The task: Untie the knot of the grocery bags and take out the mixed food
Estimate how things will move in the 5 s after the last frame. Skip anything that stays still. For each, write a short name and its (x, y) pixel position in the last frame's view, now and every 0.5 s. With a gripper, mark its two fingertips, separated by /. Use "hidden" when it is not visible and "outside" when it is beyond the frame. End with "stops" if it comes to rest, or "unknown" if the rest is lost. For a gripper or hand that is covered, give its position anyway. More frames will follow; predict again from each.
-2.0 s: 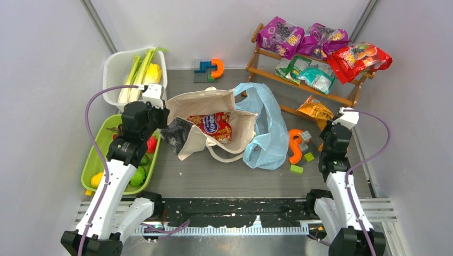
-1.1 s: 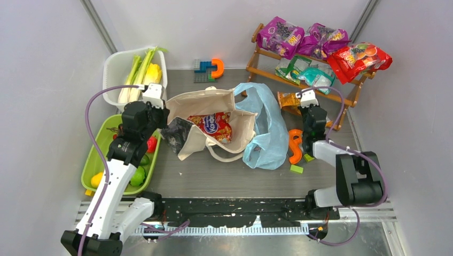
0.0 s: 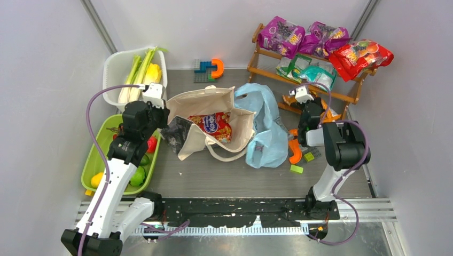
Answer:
cream canvas tote bag: (210, 122) (210, 122) (210, 122) (210, 123) (210, 123) (210, 123) (210, 123) (217, 129) (225, 140) (225, 142) (221, 144)
light blue plastic bag: (265, 127) (264, 127) (263, 128) (263, 128) (263, 128) (263, 128) (264, 128) (267, 131) (273, 137) stops
red snack bag with blue logo: (212, 126) (212, 126) (212, 126) (212, 126) (212, 126) (212, 126) (212, 126) (214, 129) (218, 139) (218, 142) (216, 144)
robot's left gripper: (167, 109)/(169, 110) (167, 109)/(169, 110) (167, 109)/(169, 110) (168, 110)/(170, 110) (169, 110)/(170, 110) (168, 110)/(170, 110) (168, 110)/(170, 110) (183, 115)/(185, 116) (192, 130)/(193, 131) (193, 137)/(194, 138) (191, 138)/(192, 139)
robot's right gripper: (320, 97)/(320, 97) (316, 102)/(327, 100) (305, 106)/(325, 102) (304, 106)/(327, 109) (313, 111)/(326, 120) (324, 110)/(334, 123) (323, 105)/(333, 118) (320, 101)/(334, 116) (299, 113)/(316, 122) (251, 138)/(263, 124) (210, 168)/(222, 153)

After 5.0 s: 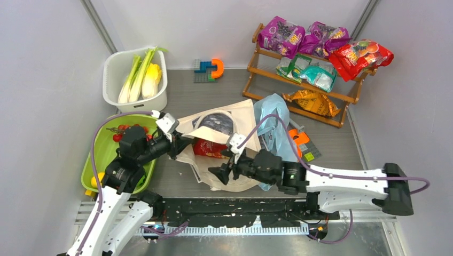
cream canvas tote bag: (221, 144) (221, 145) (219, 143) (214, 139) (212, 133) stops
light blue plastic bag: (273, 140) (273, 140) (271, 139) (267, 133) (263, 128) stops
red snack bag with blue logo: (216, 144) (216, 145) (213, 143) (210, 140) (209, 136) (213, 135) (216, 133) (218, 131) (218, 130) (218, 132) (223, 126)
robot's left gripper: (191, 138)/(192, 139) (193, 142)/(194, 143) (192, 137)/(193, 138) (184, 132)/(185, 133) (185, 131)/(186, 131) (185, 129)/(187, 129) (182, 127)/(183, 127) (187, 129)/(188, 130) (187, 129)/(188, 130) (188, 130)/(189, 130) (188, 122)/(190, 122)
robot's right gripper: (210, 168)/(220, 151) (207, 161)/(224, 149) (196, 148)/(213, 139) (195, 145)/(212, 137) (200, 144)/(215, 138) (216, 145)/(216, 144) (232, 148)/(232, 148) (210, 157)/(228, 146) (205, 146)/(223, 138) (217, 140)/(220, 139) (228, 157)/(230, 155)

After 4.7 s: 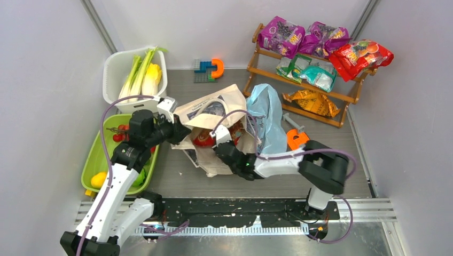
cream canvas tote bag: (214, 131) (213, 132) (211, 133) (211, 137) (214, 145) stops
light blue plastic bag: (265, 127) (266, 133) (266, 138) (267, 142) (269, 141) (269, 140) (270, 141) (269, 144) (268, 148) stops
red snack bag with blue logo: (217, 133) (229, 118) (241, 104) (253, 91) (264, 81) (276, 82) (268, 85) (261, 89) (254, 93) (254, 94) (261, 93)
robot's left gripper: (188, 128)/(189, 129) (188, 115)/(189, 115) (183, 114)/(185, 115) (176, 131)/(191, 141) (197, 107)/(211, 123) (241, 109)/(255, 120) (253, 129)/(253, 130) (242, 164)/(242, 165) (237, 174)/(237, 174) stops
robot's right gripper: (221, 145)/(223, 144) (233, 162)/(235, 160) (245, 137)/(246, 135) (256, 95)/(259, 93) (271, 87)/(274, 86) (284, 89)/(287, 89) (277, 93)/(280, 92) (251, 96)/(254, 95) (254, 92)/(256, 91) (258, 94)/(260, 93) (263, 93)/(265, 92)

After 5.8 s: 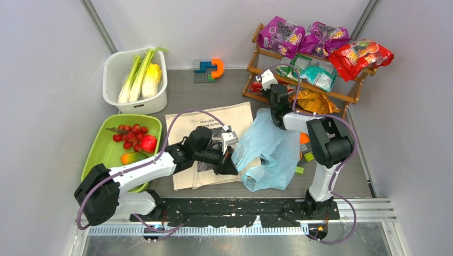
cream canvas tote bag: (213, 146) (213, 146) (213, 146) (213, 146) (213, 146) (213, 145) (214, 143) (214, 140) (213, 139) stops
robot's left gripper: (238, 172)/(238, 173) (239, 172)/(239, 172) (236, 161)/(242, 173) (218, 156)/(228, 173) (188, 163)/(204, 171) (191, 170)/(202, 173) (198, 169)/(199, 169) (196, 147)/(196, 148) (192, 141)/(192, 142) (189, 136)/(189, 136) (168, 117)/(188, 128)
robot's right gripper: (273, 86)/(275, 85) (272, 83)/(274, 83) (267, 86)/(286, 80) (268, 89)/(288, 83) (254, 105)/(276, 98) (221, 150)/(238, 134) (224, 163)/(237, 142) (207, 182)/(215, 159) (205, 168)/(213, 148) (215, 151)/(220, 139) (219, 118)/(219, 118)

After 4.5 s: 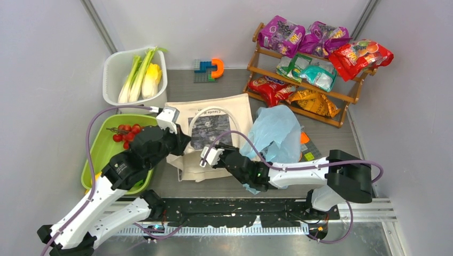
cream canvas tote bag: (212, 139) (213, 137) (219, 143) (223, 141) (226, 139) (219, 145) (216, 147) (215, 152) (206, 162) (209, 162) (214, 160)
light blue plastic bag: (273, 146) (275, 152) (279, 158) (280, 160) (280, 161) (285, 167) stops
robot's left gripper: (188, 136)/(189, 136) (166, 117)/(185, 129) (220, 136)/(226, 152) (212, 142)/(221, 153) (206, 137)/(217, 148) (201, 128)/(216, 137) (201, 132)/(213, 138) (208, 143)/(219, 150) (202, 139)/(214, 146) (208, 144)/(219, 150) (224, 148)/(224, 149)
robot's right gripper: (217, 147)/(219, 142) (220, 114)/(220, 114) (220, 111)/(221, 110) (222, 111)/(223, 111) (227, 112)/(227, 112) (222, 122)/(223, 122) (220, 138)/(220, 138) (225, 143)/(225, 142) (213, 156)/(213, 156) (215, 166)/(215, 166) (214, 168)/(214, 168)

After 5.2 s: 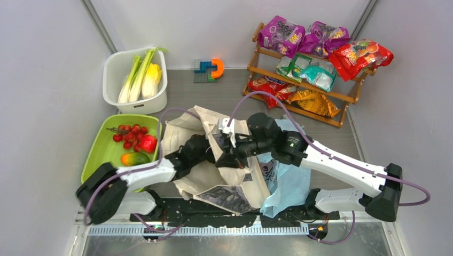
cream canvas tote bag: (215, 160) (218, 151) (213, 140) (206, 133) (207, 142) (211, 124) (217, 132) (217, 135) (214, 135) (209, 131) (207, 130)
small green packet: hidden (219, 141) (209, 123) (199, 109) (207, 127) hidden hidden hidden hidden hidden hidden
robot's left gripper: (221, 147)/(221, 148) (202, 135)/(202, 136) (167, 113)/(190, 125) (163, 95)/(186, 106) (180, 121)/(181, 121) (188, 135)/(189, 136) (191, 143)/(191, 144) (190, 146)/(190, 147) (189, 146)/(189, 147) (190, 148)/(191, 148) (196, 151)/(197, 151)
robot's right gripper: (217, 163)/(217, 163) (228, 148)/(228, 148) (229, 139)/(229, 139) (219, 131)/(219, 131) (217, 123)/(217, 123) (225, 119)/(229, 112) (217, 155)/(227, 136) (198, 160)/(210, 151) (196, 149)/(207, 144) (181, 139)/(197, 131) (165, 147)/(177, 135)

